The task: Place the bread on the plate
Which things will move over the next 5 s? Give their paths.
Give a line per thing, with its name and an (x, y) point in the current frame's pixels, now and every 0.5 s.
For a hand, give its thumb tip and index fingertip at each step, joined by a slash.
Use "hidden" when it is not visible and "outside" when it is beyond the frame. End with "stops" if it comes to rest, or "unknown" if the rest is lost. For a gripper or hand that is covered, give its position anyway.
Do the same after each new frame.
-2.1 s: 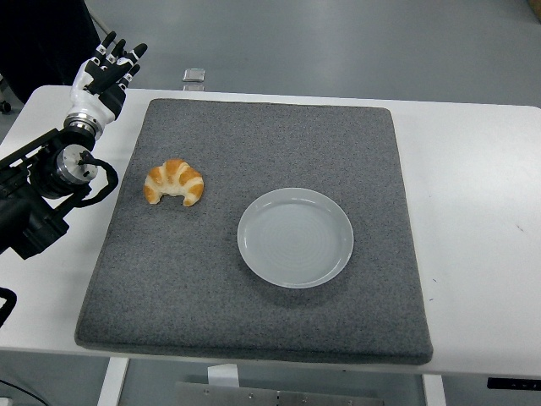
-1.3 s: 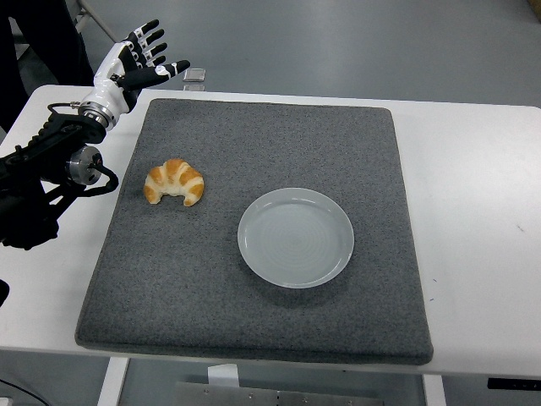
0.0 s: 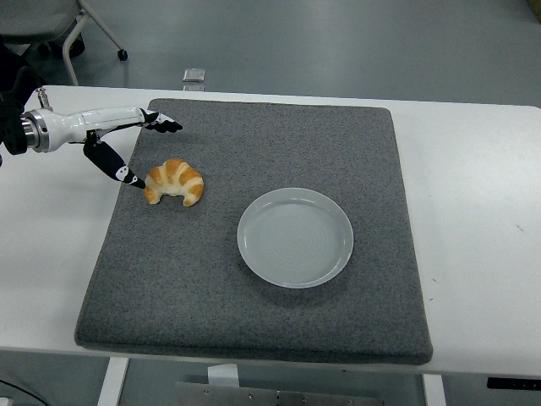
golden croissant: (174, 181) (174, 181) (174, 181) (174, 181) (174, 181) (174, 180) (177, 172) (177, 170) (180, 133) (182, 69) (225, 48)
black and white robot hand: (144, 186)/(181, 128) (158, 187)/(191, 131) (178, 205)/(208, 152) (178, 204)/(208, 151) (177, 201)/(207, 148) (177, 200)/(204, 159) (179, 189)/(201, 164) (179, 186)/(200, 162) (183, 150)/(204, 126) (185, 87)/(208, 61) (226, 69)/(255, 41)

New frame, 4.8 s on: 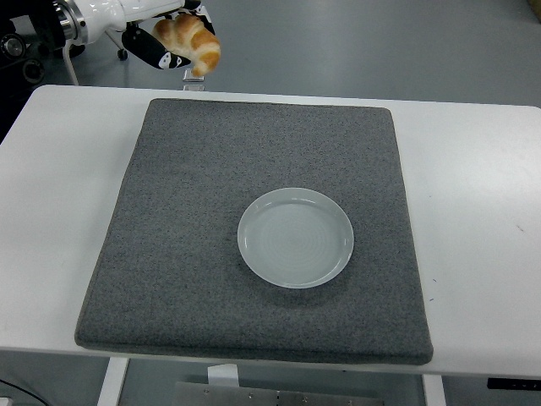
golden croissant: (187, 42) (268, 55) (324, 124) (332, 174) (313, 205) (300, 227) (295, 234) stops
black and white robot hand: (189, 62)/(214, 35) (267, 77)/(302, 49) (319, 142)/(358, 123) (325, 188)/(364, 175) (307, 217)/(343, 207) (294, 237)/(328, 229) (288, 243)/(321, 236) (288, 245)/(324, 235) (290, 244)/(344, 217) (317, 178)/(362, 118) (301, 67)/(309, 16)

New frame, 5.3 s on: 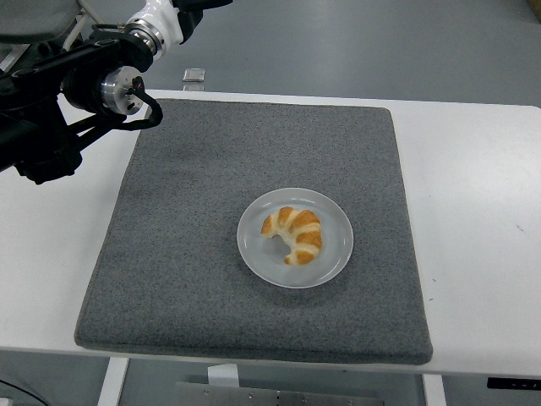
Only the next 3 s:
black and white robot hand: (231, 0)/(216, 0) (196, 13)/(172, 1) (169, 26)/(145, 6) (149, 29)/(126, 12) (135, 29)/(114, 17) (137, 32)/(115, 21) (137, 37)/(114, 27)

